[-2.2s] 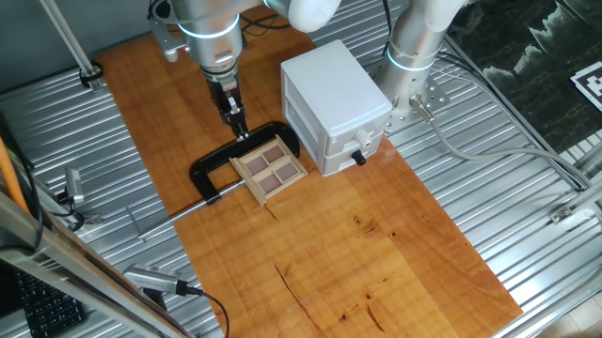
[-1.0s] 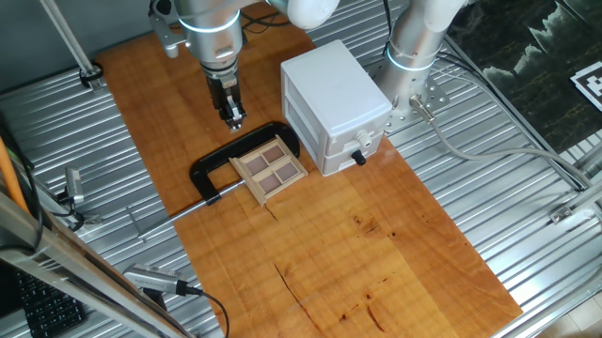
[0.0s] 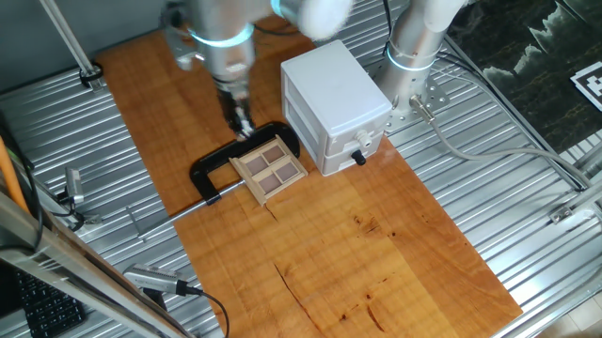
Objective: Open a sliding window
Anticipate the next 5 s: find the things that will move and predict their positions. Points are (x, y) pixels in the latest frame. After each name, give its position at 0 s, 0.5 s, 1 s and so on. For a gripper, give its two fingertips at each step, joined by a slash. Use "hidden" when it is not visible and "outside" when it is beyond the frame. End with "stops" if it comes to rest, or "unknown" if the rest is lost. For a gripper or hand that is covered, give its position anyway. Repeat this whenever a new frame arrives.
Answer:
gripper: (245, 140)/(245, 140) (259, 148)/(259, 148) (266, 153)/(266, 153) (267, 154)/(267, 154) (266, 154)/(266, 154) (266, 154)/(266, 154) (266, 154)/(266, 154) (267, 154)/(267, 154) (269, 159)/(269, 159) (271, 165)/(271, 165) (270, 166)/(270, 166)

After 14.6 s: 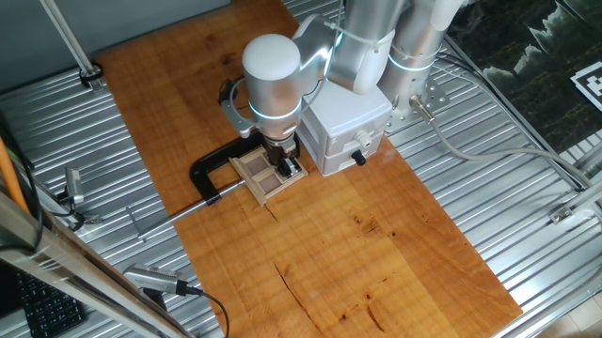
gripper: (282, 174)/(282, 174) (282, 174)/(282, 174) (281, 174)/(281, 174) (281, 175)/(281, 175) (281, 175)/(281, 175) (280, 175)/(280, 175) (279, 176)/(279, 176) (278, 177)/(278, 177) (276, 179)/(276, 179) stops

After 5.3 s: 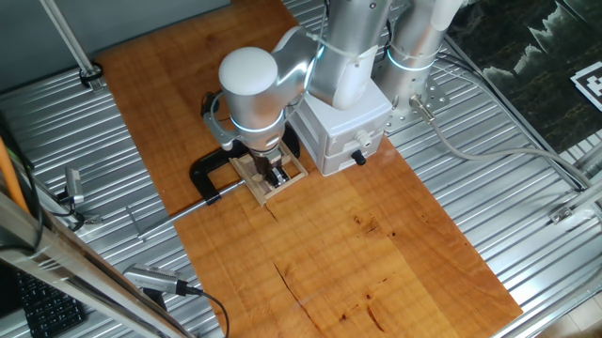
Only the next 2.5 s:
gripper: (271, 182)/(271, 182) (267, 185)/(267, 185) (265, 187)/(265, 187) (265, 186)/(265, 186) (270, 177)/(270, 177) (282, 156)/(282, 156)

